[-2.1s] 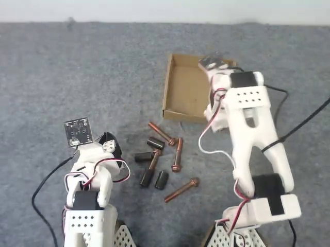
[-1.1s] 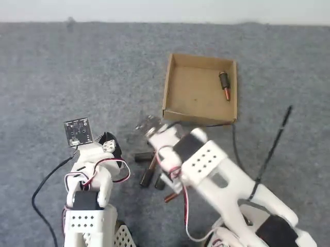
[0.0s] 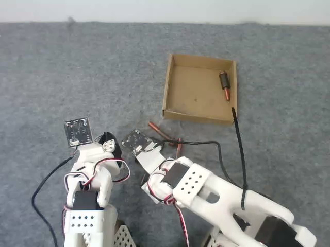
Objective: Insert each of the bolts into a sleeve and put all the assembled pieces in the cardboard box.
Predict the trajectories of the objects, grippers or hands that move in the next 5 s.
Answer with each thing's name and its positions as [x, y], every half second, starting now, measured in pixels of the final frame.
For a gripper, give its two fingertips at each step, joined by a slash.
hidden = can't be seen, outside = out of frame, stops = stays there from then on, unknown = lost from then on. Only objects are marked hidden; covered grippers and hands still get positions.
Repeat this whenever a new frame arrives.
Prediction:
left gripper: [104, 134]/[107, 133] [104, 134]/[107, 133] [104, 134]/[107, 133] [104, 134]/[107, 133] [104, 134]/[107, 133] [104, 134]/[107, 133] [104, 134]/[107, 133] [105, 133]/[108, 132] [114, 137]/[117, 136] [129, 144]/[134, 144] [142, 151]/[149, 152]
right gripper: [160, 186]/[172, 179] [158, 183]/[172, 178] [157, 182]/[171, 179] [157, 182]/[170, 178] [157, 182]/[168, 178] [165, 180]/[175, 176] [202, 166]/[212, 164] [226, 161]/[237, 160] [234, 161]/[244, 160] stops

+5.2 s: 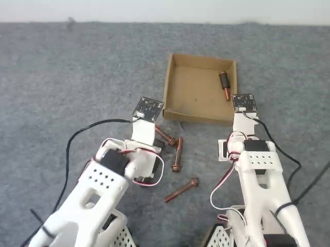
black sleeve: [147, 178] [147, 178] [148, 179] [148, 179] [154, 182] [164, 186] [167, 187] [166, 187] [165, 186] [161, 184] [156, 182]
copper bolt: [178, 155] [178, 155] [178, 155] [178, 155] [178, 155] [185, 156] [187, 156] hidden hidden [187, 155] [187, 155]
left gripper: [147, 154]/[155, 156] [147, 157]/[160, 160] [149, 159]/[163, 163] [149, 159]/[163, 164] [155, 163]/[167, 167] [158, 163]/[171, 167] [160, 166]/[172, 171] [165, 166]/[176, 172] [169, 166]/[178, 170] [166, 164]/[173, 166] [158, 147]/[165, 148]
right gripper: [234, 161]/[244, 160] [234, 161]/[244, 160] [233, 162]/[243, 161] [233, 162]/[243, 161] [233, 162]/[243, 161] [233, 162]/[243, 161] [234, 162]/[245, 161] [242, 162]/[252, 162] [247, 162]/[258, 163] stops

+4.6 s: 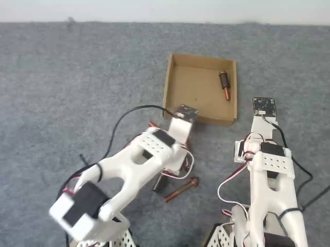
black sleeve: hidden hidden hidden hidden hidden [209, 121] [203, 110] [203, 102] [205, 85] [202, 86] [190, 106]
copper bolt: hidden [159, 148] hidden [144, 128] [119, 122] [118, 123] [118, 126] [118, 129] [114, 129] [113, 129] [112, 127]
left gripper: [164, 163]/[172, 165] [156, 143]/[163, 144] [152, 127]/[159, 128] [141, 122]/[148, 122] [115, 117]/[122, 116] [114, 118]/[121, 117] [114, 120]/[121, 119] [114, 123]/[121, 122] [110, 125]/[117, 123] [109, 125]/[115, 123] [108, 122]/[115, 121]
right gripper: [247, 161]/[258, 161] [248, 160]/[258, 160] [244, 158]/[254, 158] [238, 158]/[248, 158] [222, 143]/[232, 142] [204, 119]/[214, 117] [197, 108]/[208, 105] [197, 99]/[209, 97] [200, 82]/[211, 81] [197, 84]/[208, 82] [185, 105]/[196, 102]

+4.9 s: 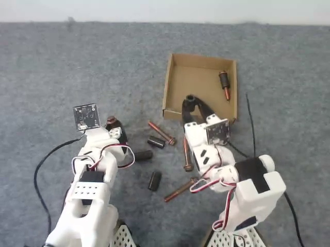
black sleeve: [190, 103] [189, 119] [188, 123] [188, 123] [186, 124] [183, 125] [181, 126] [181, 126] hidden hidden hidden
copper bolt: [112, 127] [112, 127] [111, 117] [112, 103] [140, 92] [166, 85] [175, 86] [181, 91] [178, 98] [177, 102] [177, 111]
left gripper: [108, 122]/[115, 121] [108, 122]/[115, 121] [107, 113]/[113, 111] [109, 99]/[115, 98] [137, 89]/[143, 89] [163, 82]/[170, 83] [173, 83]/[180, 84] [179, 87]/[185, 88] [175, 94]/[182, 95] [174, 98]/[181, 99] [174, 107]/[181, 109]
right gripper: [185, 101]/[196, 99] [183, 118]/[194, 116] [182, 121]/[194, 119] [182, 121]/[193, 119] [180, 122]/[192, 120] [178, 123]/[189, 121] [175, 125]/[187, 122] stops

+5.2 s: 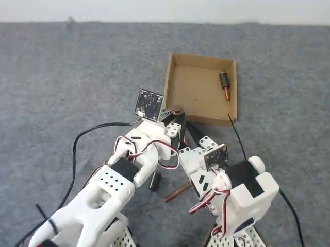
black sleeve: hidden hidden hidden hidden [181, 126] [181, 126] [181, 127] [183, 127] [184, 126] [187, 125] [195, 117]
copper bolt: [178, 116] [177, 120] [177, 120] [178, 121] [181, 125] [181, 126] [181, 126] [183, 126] [184, 125] [187, 124] [195, 118]
left gripper: [174, 112]/[181, 114] [173, 116]/[180, 118] [173, 116]/[180, 118] [173, 116]/[184, 119] [174, 115]/[193, 121] [174, 109]/[193, 115] [147, 100]/[159, 100] [138, 120]/[143, 121] [133, 133]/[136, 133] [122, 129]/[125, 129] [122, 129]/[125, 129]
right gripper: [175, 125]/[186, 122] [175, 126]/[186, 123] [175, 126]/[186, 123] [175, 126]/[186, 123] [176, 125]/[187, 122] [176, 125]/[187, 122] [176, 125]/[187, 122] [178, 124]/[189, 121] [179, 123]/[189, 121] [181, 122]/[193, 120] [189, 114]/[201, 111]

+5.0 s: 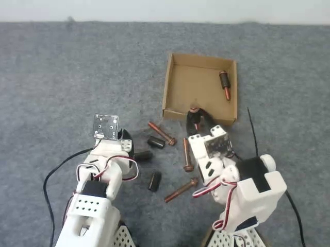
black sleeve: [195, 117] [208, 100] [214, 87] hidden hidden hidden hidden [218, 77] stops
copper bolt: [195, 118] [208, 100] [215, 88] [218, 81] hidden [219, 82] [219, 82] hidden [219, 82] stops
left gripper: [122, 129]/[125, 129] [119, 127]/[123, 127] [119, 127]/[123, 127] [119, 126]/[123, 125] [119, 124]/[122, 124] [118, 123]/[122, 123] [118, 122]/[121, 122] [117, 122]/[121, 122] [116, 122]/[119, 122] [106, 126]/[109, 125] [100, 128]/[103, 127]
right gripper: [189, 114]/[201, 111] [202, 97]/[213, 95] [209, 85]/[220, 83] [212, 79]/[223, 77] [213, 78]/[223, 77] [212, 78]/[224, 77] [215, 88]/[228, 86] [218, 117]/[229, 116] [217, 150]/[226, 148] [206, 172]/[215, 169] [173, 177]/[184, 172]

